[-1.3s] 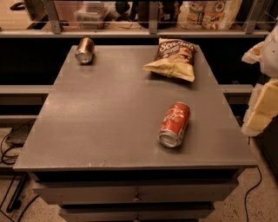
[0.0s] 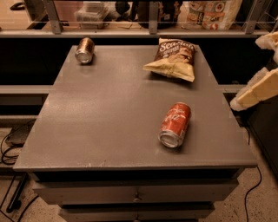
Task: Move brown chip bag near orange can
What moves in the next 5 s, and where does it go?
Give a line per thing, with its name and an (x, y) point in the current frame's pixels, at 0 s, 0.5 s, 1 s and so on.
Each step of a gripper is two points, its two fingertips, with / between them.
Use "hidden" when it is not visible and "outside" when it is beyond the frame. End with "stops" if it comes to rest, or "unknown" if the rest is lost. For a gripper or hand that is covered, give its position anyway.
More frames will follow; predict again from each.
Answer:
brown chip bag: (172, 60) (172, 60) (172, 60) (172, 60) (172, 60) (172, 60) (171, 60) (168, 59) (168, 58) (159, 54) (142, 45)
robot gripper: (234, 105)/(258, 42) (228, 94)/(258, 37) (214, 85)/(248, 36) (196, 77)/(232, 37) (176, 65)/(212, 38) (166, 64)/(197, 43) (162, 66)/(186, 48) (161, 68)/(176, 54) (165, 65)/(169, 58) (160, 53)/(163, 47) (144, 39)/(147, 33)

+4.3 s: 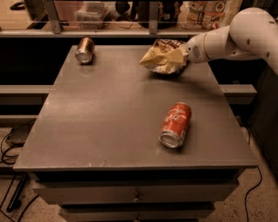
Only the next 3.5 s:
brown chip bag: (165, 56) (147, 48) (134, 45) (123, 45) (112, 44) (102, 44) (101, 52) (102, 59)
robot gripper: (166, 57)/(169, 52) (149, 44)/(152, 38) (135, 39)/(138, 33) (123, 39)/(126, 33) (110, 39)/(113, 33) (100, 40)/(102, 34) (99, 46)/(105, 36) (99, 52)/(109, 37)

